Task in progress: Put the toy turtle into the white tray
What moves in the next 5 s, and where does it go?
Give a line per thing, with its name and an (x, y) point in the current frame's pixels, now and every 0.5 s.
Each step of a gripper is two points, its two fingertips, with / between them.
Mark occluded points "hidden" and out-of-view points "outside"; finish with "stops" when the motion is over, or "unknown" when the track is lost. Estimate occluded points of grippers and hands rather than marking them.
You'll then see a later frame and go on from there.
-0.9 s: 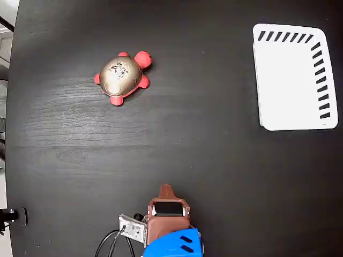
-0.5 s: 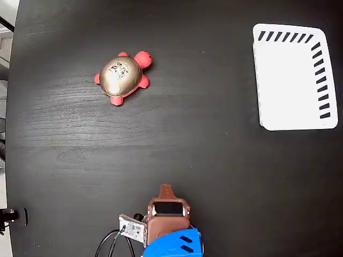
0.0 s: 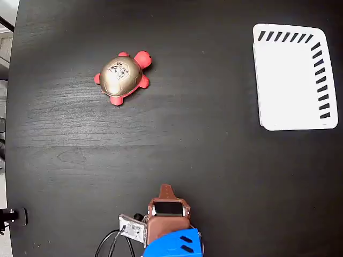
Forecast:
red toy turtle with gold shell: (122, 77) (122, 77) (122, 77) (122, 77) (122, 77) (122, 77) (122, 76) (122, 76) (131, 80) (144, 88) (169, 97)
brown gripper on blue arm: (166, 185)/(166, 188) (165, 181)/(165, 184) (154, 152)/(155, 155) (142, 121)/(145, 133) (129, 90)/(135, 118) (116, 60)/(125, 102) (114, 52)/(124, 95) (117, 56)/(126, 94) (127, 62)/(135, 99) (140, 69)/(147, 107) (168, 76)/(170, 118)

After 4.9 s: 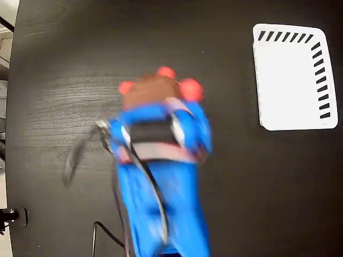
red toy turtle with gold shell: (159, 97) (239, 92) (294, 70) stops
brown gripper on blue arm: (156, 77)/(161, 119) (245, 71)/(230, 113) (306, 56)/(285, 87) (307, 56)/(286, 85) (311, 54)/(285, 85) (306, 63)/(286, 87) (266, 79)/(254, 95) (199, 99)/(195, 108) (159, 137)/(159, 142) (164, 169)/(164, 173) (169, 182)/(169, 185)

